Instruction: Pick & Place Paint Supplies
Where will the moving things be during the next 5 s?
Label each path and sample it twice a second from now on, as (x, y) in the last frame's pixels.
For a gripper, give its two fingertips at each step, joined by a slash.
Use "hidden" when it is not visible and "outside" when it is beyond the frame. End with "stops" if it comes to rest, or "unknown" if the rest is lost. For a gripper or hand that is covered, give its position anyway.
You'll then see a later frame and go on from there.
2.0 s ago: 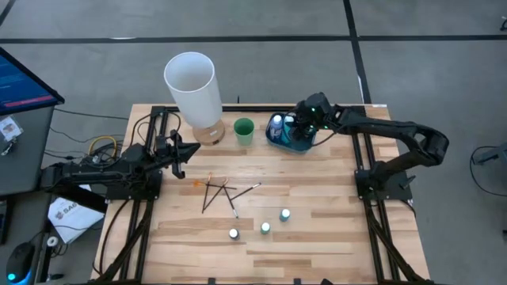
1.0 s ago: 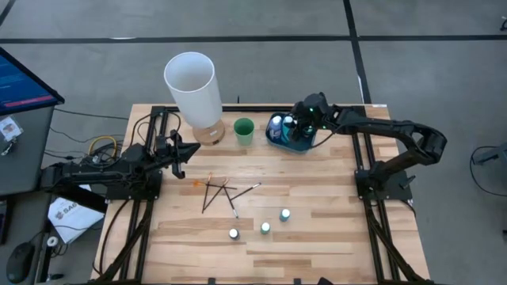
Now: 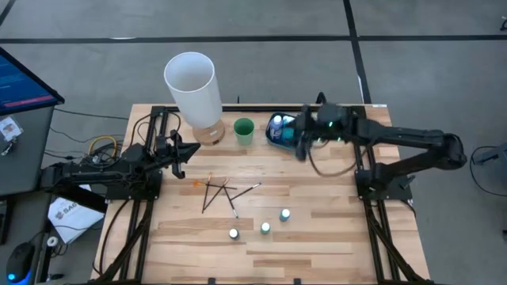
small black paint bottle: (234, 234) (234, 234) (234, 234) (234, 234) (234, 234) (234, 234) hidden hidden (296, 143) (300, 135) (298, 135)
robot's right gripper: (277, 139)/(279, 127) (244, 200)/(241, 188) (230, 236)/(225, 223) (230, 244)/(224, 231) (232, 245)/(227, 233) (233, 243)/(228, 233) (233, 238)/(230, 232) (265, 183)/(263, 175) (296, 134)/(298, 128) (297, 129)/(300, 125) (293, 133)/(296, 130)

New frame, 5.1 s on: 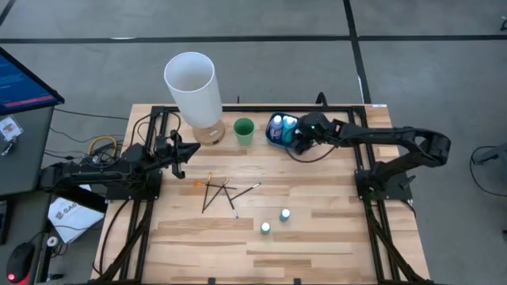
small teal paint bottle: (284, 215) (284, 215) (284, 215) (284, 215) (284, 215) (284, 215) (284, 215) (284, 214) (284, 208) (292, 186) (311, 139)
robot's right gripper: (292, 133)/(296, 129) (291, 134)/(295, 129) (291, 135)/(295, 129) (296, 134)/(301, 126) (284, 194)/(284, 183) (280, 211)/(279, 198) (283, 219)/(282, 206) (283, 219)/(282, 208) (284, 215)/(283, 209) (290, 188)/(291, 182) (313, 136)/(318, 132)

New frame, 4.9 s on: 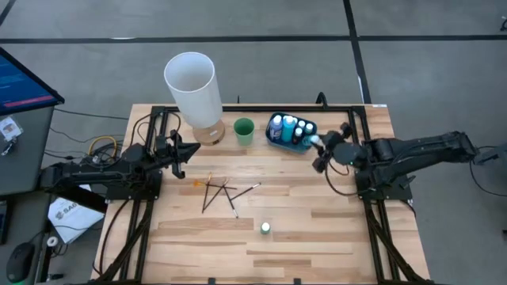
robot's right gripper: (311, 141)/(315, 136) (313, 133)/(317, 129) (308, 134)/(312, 131) (304, 136)/(308, 133) (302, 137)/(306, 133) (301, 136)/(307, 130) (287, 158)/(289, 150) (271, 207)/(269, 194) (262, 235)/(256, 221) (264, 235)/(259, 221) (265, 233)/(261, 219)

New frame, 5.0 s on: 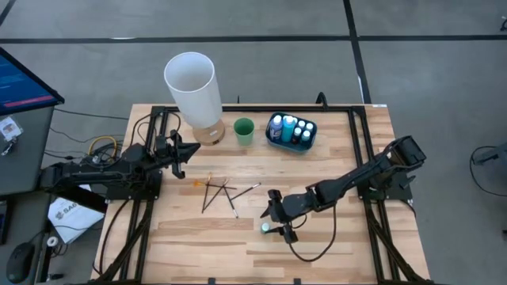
small green paint bottle: (265, 229) (265, 229) (265, 228) (265, 226) (288, 163) (303, 144) stops
robot's right gripper: (265, 233)/(261, 219) (263, 237)/(259, 223) (262, 235)/(259, 224) (262, 230)/(260, 224) (283, 164)/(286, 158) (299, 142)/(304, 138) (301, 137)/(306, 134) (298, 140)/(303, 137) (294, 142)/(299, 139) (293, 144)/(299, 139) (294, 140)/(302, 134)

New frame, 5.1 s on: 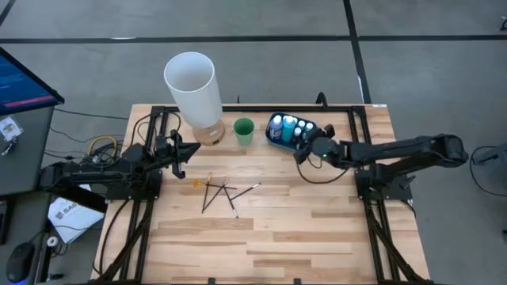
robot's right gripper: (295, 137)/(303, 131) (289, 160)/(292, 152) (295, 151)/(295, 151) (298, 149)/(298, 149) (300, 145)/(300, 145) (283, 160)/(283, 160) (263, 188)/(263, 175) (255, 190)/(254, 178) (260, 187)/(259, 176) (259, 188)/(258, 178) (262, 183)/(262, 182)

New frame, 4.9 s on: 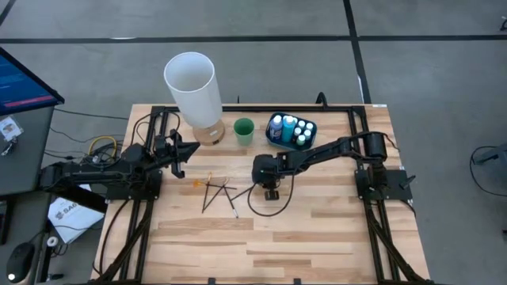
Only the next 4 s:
black paintbrush with dark tip: (246, 192) hidden hidden (260, 120) (259, 121) (254, 119) (253, 121) stops
robot's right gripper: (261, 184)/(261, 181) (268, 183)/(268, 183) (274, 156)/(274, 156) (278, 120)/(278, 120) (277, 117)/(277, 117) (267, 112)/(267, 112) stops

